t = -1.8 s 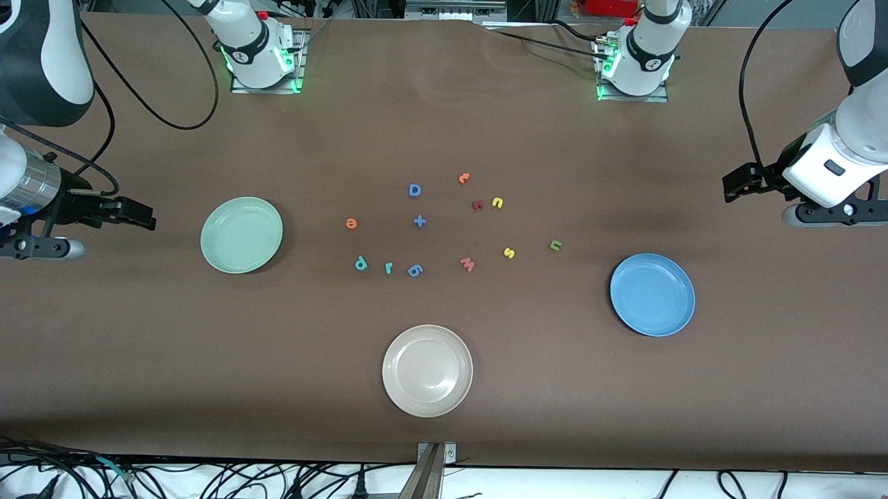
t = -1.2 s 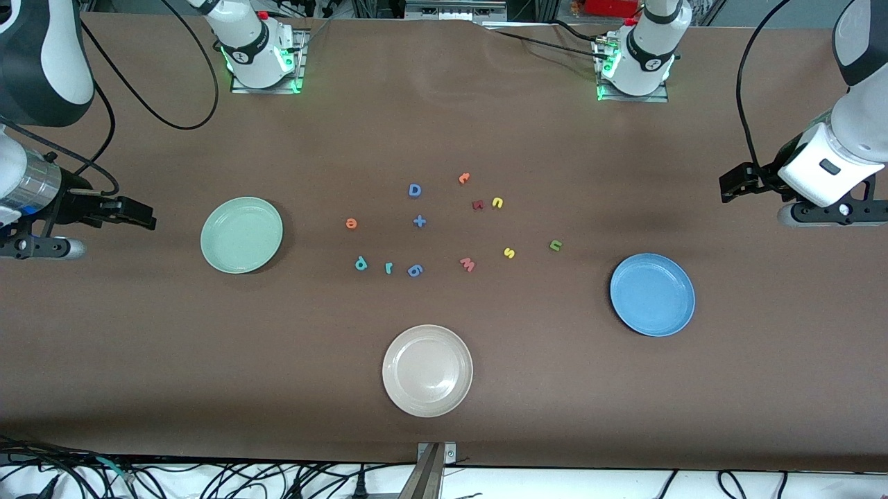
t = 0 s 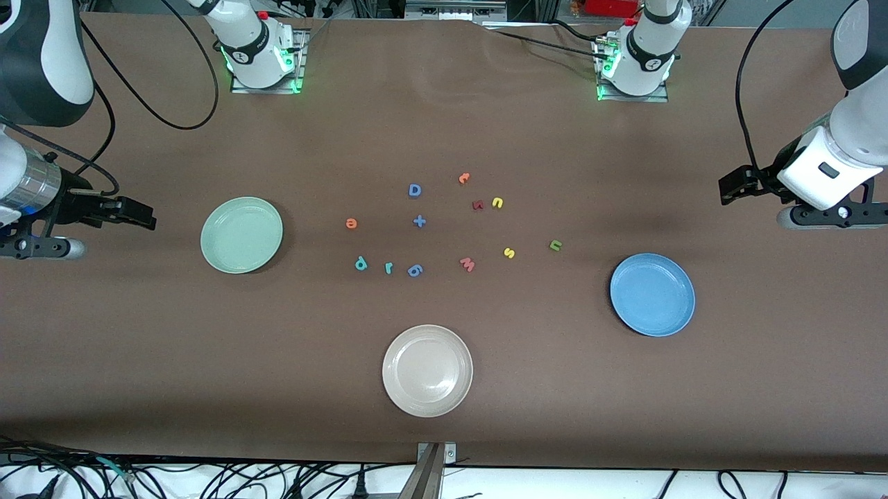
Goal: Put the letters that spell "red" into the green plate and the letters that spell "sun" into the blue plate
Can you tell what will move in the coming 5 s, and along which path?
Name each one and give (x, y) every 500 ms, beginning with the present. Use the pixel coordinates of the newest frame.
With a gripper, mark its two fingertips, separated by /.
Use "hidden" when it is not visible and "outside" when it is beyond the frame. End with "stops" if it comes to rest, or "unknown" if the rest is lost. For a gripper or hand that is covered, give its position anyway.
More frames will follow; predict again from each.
robot's left gripper: (724, 199)/(779, 198) (722, 201)/(777, 200) (719, 202)/(774, 201) (703, 204)/(756, 205) (637, 223)/(684, 230) (565, 235)/(605, 245) (542, 241)/(577, 251) (539, 242)/(573, 252) (539, 241)/(571, 251) (540, 242)/(558, 247) (547, 246)/(557, 248)
robot's right gripper: (105, 224)/(153, 225) (105, 224)/(153, 225) (99, 224)/(147, 226) (108, 225)/(155, 230) (156, 225)/(200, 236) (256, 231)/(294, 249) (312, 234)/(346, 249) (331, 223)/(362, 235) (341, 218)/(362, 227) stops

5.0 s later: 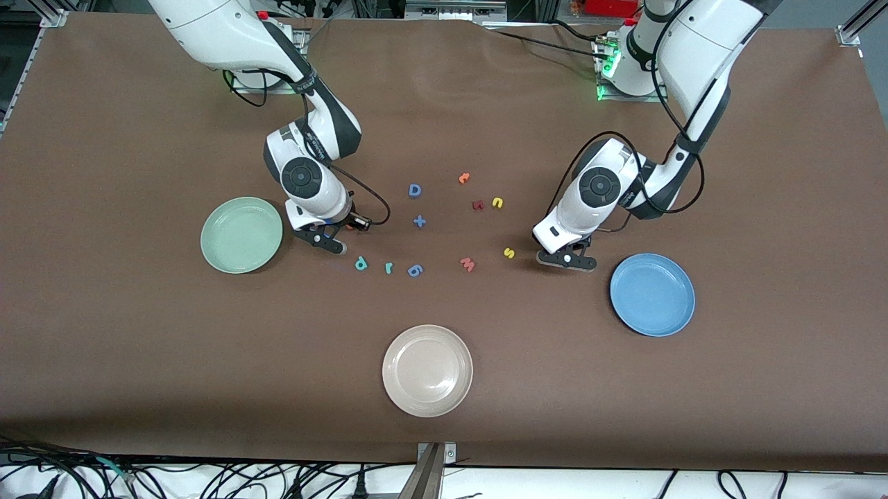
robot's left gripper: (547, 246)/(557, 248) (580, 252)/(591, 252) (657, 271)/(669, 272) (641, 283)/(667, 286) (564, 275)/(602, 278) (504, 264)/(539, 263) (495, 255)/(530, 252) (495, 251)/(528, 248) (500, 251)/(521, 249) (504, 252)/(514, 251) (532, 270)/(542, 267)
robot's right gripper: (345, 220)/(360, 227) (348, 221)/(357, 226) (308, 219)/(318, 224) (239, 214)/(250, 217) (232, 210)/(243, 213) (239, 211)/(249, 214) (229, 211)/(255, 217) (234, 219)/(266, 230) (276, 230)/(307, 249) (320, 250)/(346, 273) (338, 255)/(360, 281)

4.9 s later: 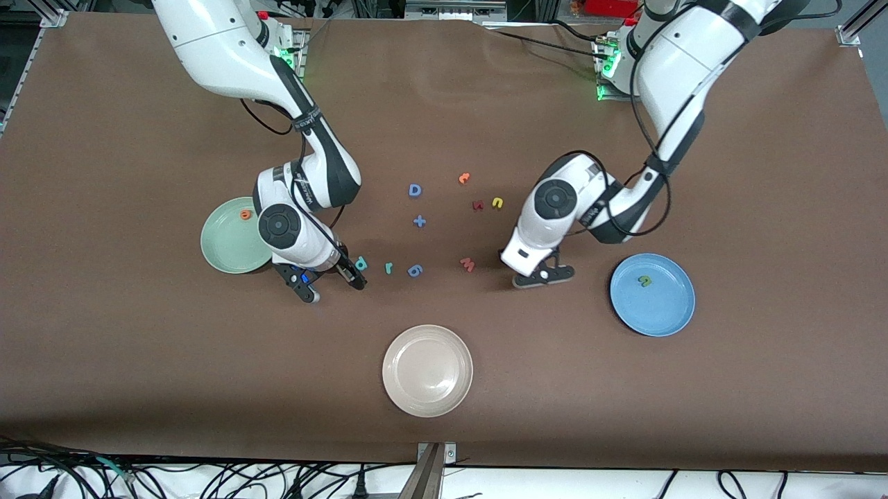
robot's left gripper: (516, 263)/(526, 261) (595, 282)/(606, 281) (636, 286)/(652, 286) (601, 281)/(640, 283) (532, 256)/(569, 259) (502, 221)/(537, 224) (493, 206)/(527, 210) (487, 199)/(520, 202) (484, 198)/(511, 200) (486, 199)/(511, 200) (486, 200)/(504, 201)
robot's right gripper: (337, 254)/(359, 279) (345, 253)/(366, 278) (354, 253)/(371, 275) (358, 257)/(369, 271) (360, 260)/(367, 269) (342, 257)/(350, 266) (271, 246)/(282, 253) (227, 235)/(238, 240) (217, 229)/(229, 233) stops

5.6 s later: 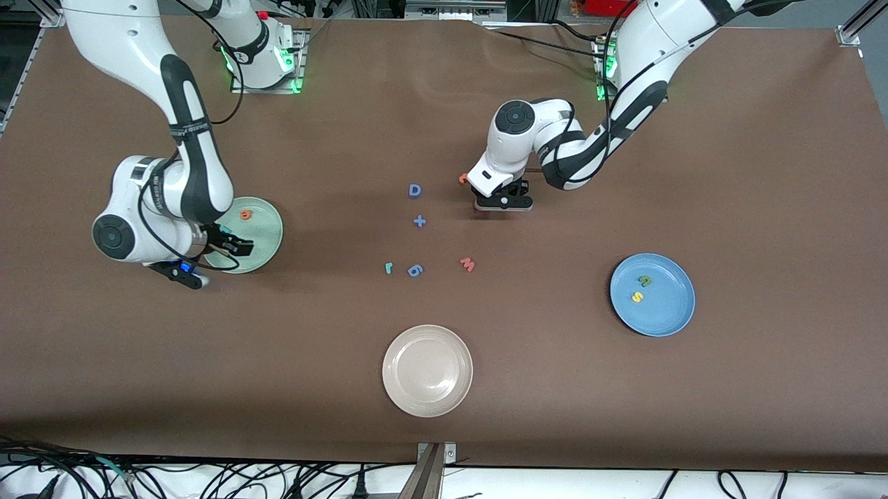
robot's left gripper: (489, 201)/(502, 201) (491, 203)/(501, 203) (494, 208)/(503, 208) (514, 230)/(523, 229) (566, 260)/(577, 259) (641, 275)/(652, 276) (656, 282)/(683, 284) (706, 274)/(748, 277) (770, 234)/(818, 240) (776, 168)/(832, 172) (782, 160)/(840, 165)
robot's right gripper: (220, 229)/(249, 243) (275, 238)/(303, 260) (322, 251)/(346, 277) (365, 254)/(388, 278) (373, 257)/(396, 280) (380, 258)/(400, 278) (382, 259)/(399, 276) (384, 262)/(396, 274) (389, 267)/(393, 271) (390, 269)/(391, 269) (379, 268)/(379, 269)

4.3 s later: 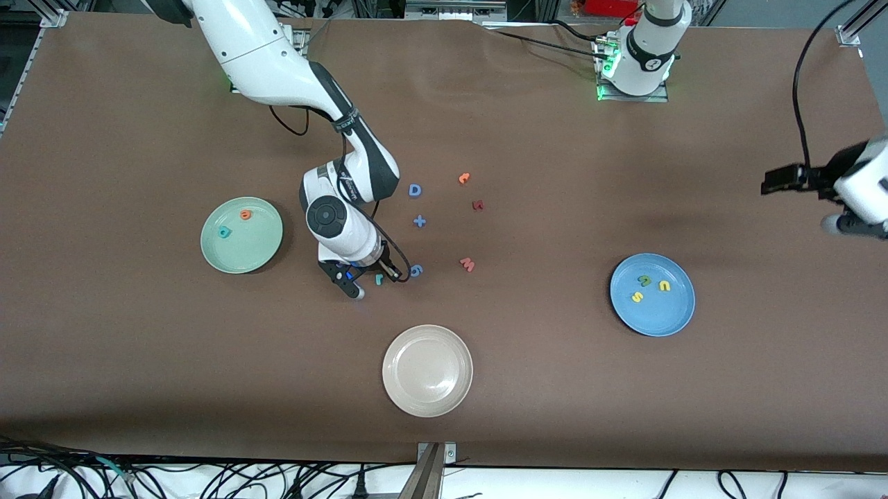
robot's left gripper: (765, 186)/(819, 191) (788, 158)/(846, 161) (782, 166)/(841, 171) (774, 176)/(833, 181) (770, 179)/(828, 185) (765, 185)/(822, 190) (762, 185)/(820, 191) stops
robot's right gripper: (390, 269)/(391, 269) (387, 269)/(387, 269) (368, 267)/(369, 268) (369, 268)/(369, 269) (382, 272)/(382, 272) (375, 283)/(375, 283) (357, 291)/(367, 290) (333, 292)/(374, 290) (317, 292)/(360, 293) (307, 293)/(349, 297) (326, 282)/(363, 291)

